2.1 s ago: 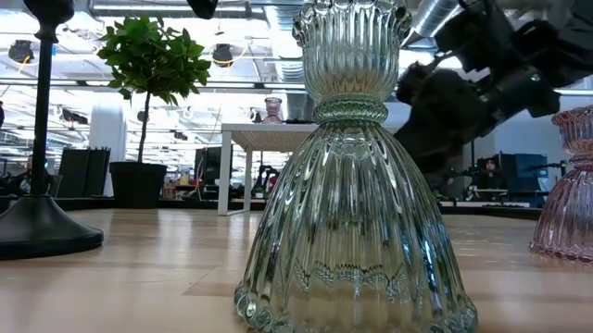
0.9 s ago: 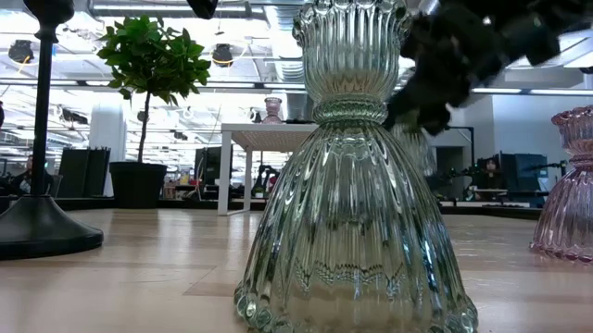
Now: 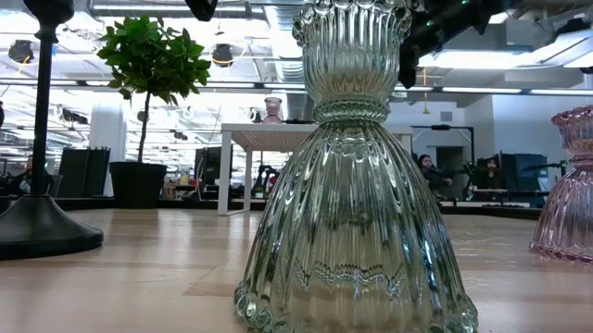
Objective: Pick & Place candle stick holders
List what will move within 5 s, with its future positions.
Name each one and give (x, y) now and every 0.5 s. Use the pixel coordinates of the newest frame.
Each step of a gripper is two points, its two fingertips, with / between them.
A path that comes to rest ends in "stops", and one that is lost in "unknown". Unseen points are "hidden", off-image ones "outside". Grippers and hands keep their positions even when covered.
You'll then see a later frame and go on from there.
robot's right gripper: (355, 75)/(358, 82) (339, 96)/(343, 102) (345, 110)/(350, 114) (347, 113)/(351, 117) (343, 108)/(351, 115) (353, 80)/(359, 87) (388, 49)/(389, 54) (412, 30)/(412, 30) (423, 2)/(423, 2) (450, 13)/(450, 13) outside

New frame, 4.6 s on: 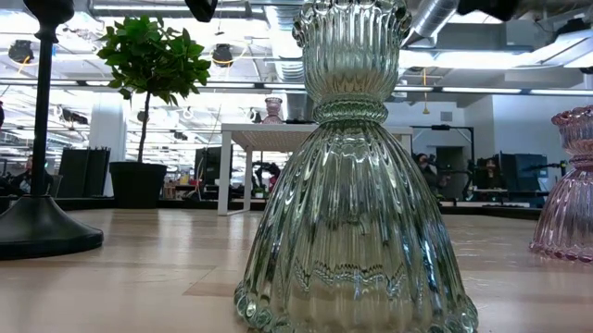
pink ribbed glass candle holder: (583, 187) (583, 187) (583, 187) (583, 187) (583, 187) (583, 187) (583, 187) (521, 188) (401, 184) hidden (299, 181)
robot's left gripper: outside outside outside outside outside outside outside outside outside outside (228, 6)/(228, 5)
robot's right gripper: (461, 11)/(461, 11) outside outside outside outside outside outside (562, 168)/(562, 168) (413, 151)/(413, 151) (340, 171)/(340, 171) (354, 120)/(354, 120)

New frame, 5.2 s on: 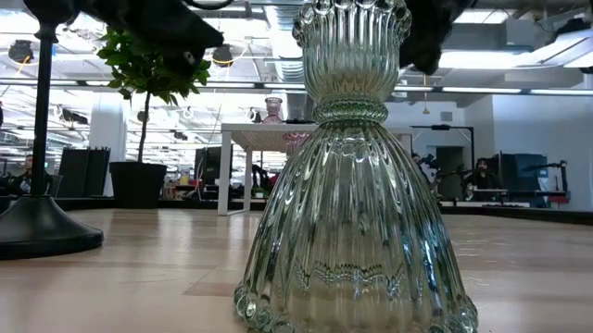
pink ribbed glass candle holder: (299, 181) (299, 181) (299, 181) (299, 181) (299, 181) (299, 181) (301, 180) (303, 180) (302, 162) (286, 90) (266, 49)
robot's left gripper: (227, 33)/(227, 32) (214, 99)/(213, 98) (257, 123)/(251, 114) (291, 146)/(285, 134) (299, 145)/(293, 132) (299, 154)/(291, 140) (325, 163)/(321, 150) (325, 160)/(325, 153) (328, 141)/(329, 133) (295, 60)/(298, 48) (267, 33)/(273, 26)
robot's right gripper: (366, 77)/(366, 77) (385, 5)/(385, 5) outside outside outside outside outside outside outside outside outside

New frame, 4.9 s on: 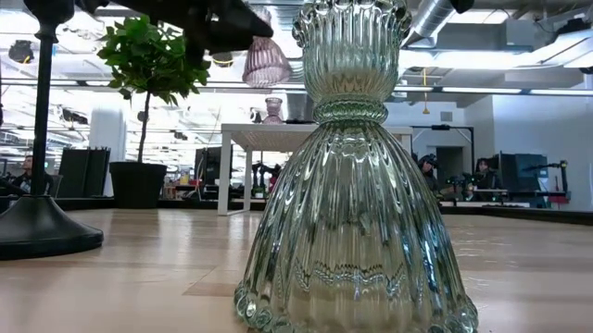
pink ribbed glass candle holder: (266, 50) (264, 45) (271, 95) (271, 105) stops
robot's left gripper: (269, 37)/(274, 28) (265, 37)/(273, 34) (274, 83)/(281, 80) (273, 99)/(281, 96) (271, 100)/(281, 97) (268, 90)/(285, 85) (254, 73)/(270, 66) (241, 17)/(243, 7) (179, 14)/(179, 14) (124, 51)/(124, 51) (92, 63)/(92, 63)

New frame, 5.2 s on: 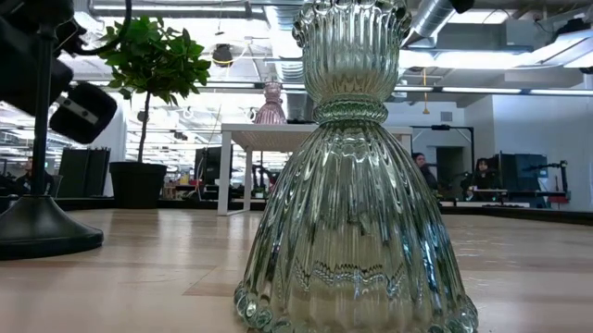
tall black candlestick holder: (41, 134) (41, 134) (41, 134) (41, 134) (41, 134) (86, 128) (134, 97) (227, 47) hidden hidden hidden
robot's left gripper: (62, 70)/(61, 70) (67, 106)/(62, 103) (90, 123)/(47, 104) (112, 133)/(41, 107) (104, 163)/(49, 144) (94, 156)/(90, 154) (146, 118)/(144, 116) (253, 45)/(253, 43) (326, 58)/(327, 57) (334, 55)/(335, 54) (326, 81)/(327, 80)
robot's right gripper: outside outside outside outside outside outside outside (415, 23)/(415, 23) (461, 16)/(461, 16) (485, 33)/(485, 33) (487, 34)/(487, 34)

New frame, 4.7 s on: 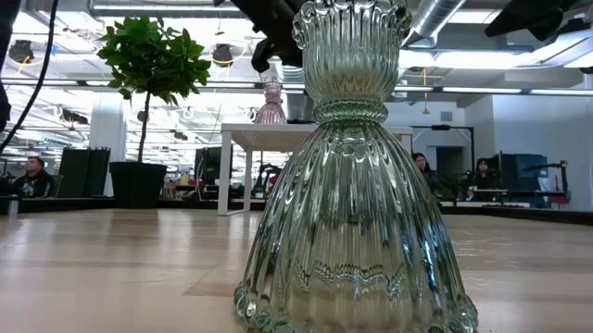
pink ribbed glass candle holder: (271, 105) (282, 106) (289, 106) stops
robot's left gripper: (326, 64)/(327, 64) (336, 86)/(337, 85) (331, 77)/(332, 77) (332, 71)/(333, 71) (330, 73)/(331, 72) (334, 92)/(335, 92) (333, 100)/(335, 99) (332, 101)/(335, 100) (331, 100)/(337, 100) (329, 90)/(340, 90) (319, 68)/(331, 67)

